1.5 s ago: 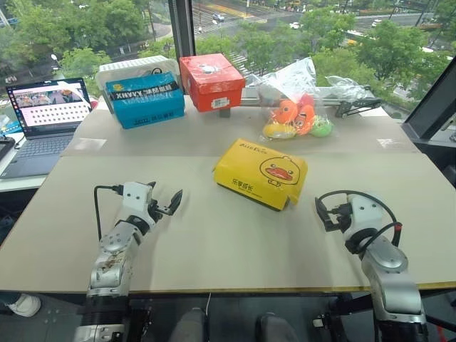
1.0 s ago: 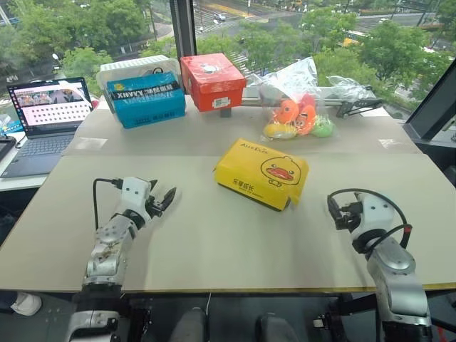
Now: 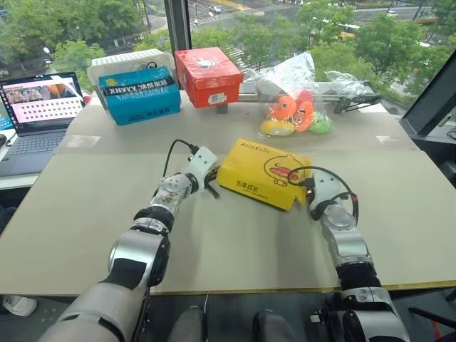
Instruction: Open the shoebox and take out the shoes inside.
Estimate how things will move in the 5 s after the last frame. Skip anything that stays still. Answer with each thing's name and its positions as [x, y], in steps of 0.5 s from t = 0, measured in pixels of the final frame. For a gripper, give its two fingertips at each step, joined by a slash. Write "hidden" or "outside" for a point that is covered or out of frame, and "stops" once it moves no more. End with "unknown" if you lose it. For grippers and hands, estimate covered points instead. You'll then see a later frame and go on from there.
yellow duck shoebox: [264, 173] [244, 186] [225, 200] [209, 210] [219, 209] [215, 210] [213, 208] [207, 202] [202, 189] [199, 196] [199, 196]
left gripper: [221, 170]/[217, 166] [201, 193]/[196, 189] [180, 217]/[175, 212] [163, 237]/[158, 230] [124, 219]/[118, 219] [159, 197]/[150, 172] [166, 210]/[164, 175] [153, 205]/[152, 171] [149, 209]/[147, 174] [142, 224]/[138, 187] [138, 225]/[131, 190]
right gripper: [304, 190]/[299, 183] [286, 197]/[282, 191] [269, 204]/[266, 198] [254, 209]/[252, 204] [291, 191]/[289, 187] [301, 217]/[306, 214] [261, 237]/[265, 233] [239, 209]/[241, 204] [226, 142]/[230, 136] [212, 159]/[217, 145] [191, 199]/[193, 173]

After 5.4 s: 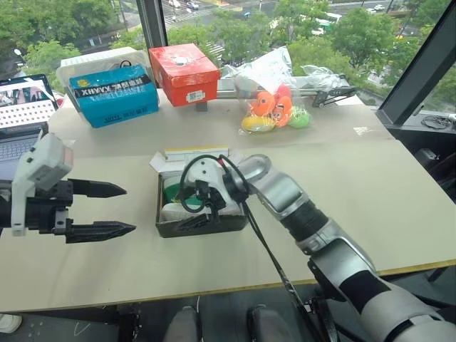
yellow duck shoebox: [199, 196] [199, 196] [199, 194] [198, 190] [200, 190] [198, 190] [189, 193] stops
green shoe with white sole: [199, 208] [200, 208] [199, 202] [196, 195] [217, 107] [319, 125] [316, 158] [308, 152] stops
green shoe with white sole: [196, 185] [196, 185] [196, 184] [195, 182] [196, 184] [192, 185] [184, 186] stops
left gripper: [137, 227]/[128, 192] [137, 233]/[126, 198] [138, 232]/[127, 196] [139, 228]/[127, 192] [142, 225]/[131, 190] [151, 225]/[143, 192] [162, 220]/[157, 187] [153, 222]/[147, 189] [127, 221]/[112, 190] [116, 226]/[96, 195] [118, 223]/[98, 192]
right gripper: [175, 228]/[175, 195] [163, 216]/[167, 190] [166, 208]/[169, 190] [171, 200]/[175, 188] [210, 78]/[216, 78] [305, 113]/[310, 110] [297, 167]/[302, 159] [227, 105]/[249, 93] [175, 177]/[180, 143] [186, 190]/[189, 163] [192, 190]/[195, 163]

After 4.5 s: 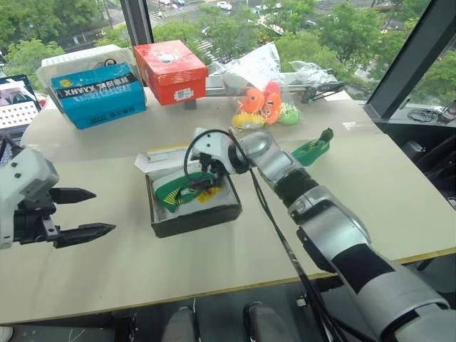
yellow duck shoebox: [191, 192] [190, 192] [189, 192] [189, 192] [187, 192] [185, 192] [183, 192] [177, 192] [182, 181] [183, 179] [185, 178]
green shoe with white sole: [186, 186] [185, 186] [184, 186] [184, 186] [183, 188] [182, 189] [178, 192] [173, 190] [188, 174] [225, 176] [262, 178]
left gripper: [116, 226]/[96, 195] [118, 223]/[98, 192] [119, 220]/[100, 190] [120, 218]/[102, 187] [120, 217]/[102, 186] [120, 216]/[102, 185] [121, 215]/[104, 184] [129, 213]/[112, 182] [137, 210]/[123, 178] [145, 208]/[133, 177] [154, 206]/[144, 175]
right gripper: [186, 190]/[189, 163] [192, 190]/[195, 163] [199, 190]/[201, 163] [202, 191]/[204, 164] [199, 192]/[201, 167] [196, 194]/[197, 171] [195, 191]/[194, 176] [199, 191]/[192, 176] [214, 178]/[208, 164] [247, 182]/[244, 173] [279, 187]/[281, 182]

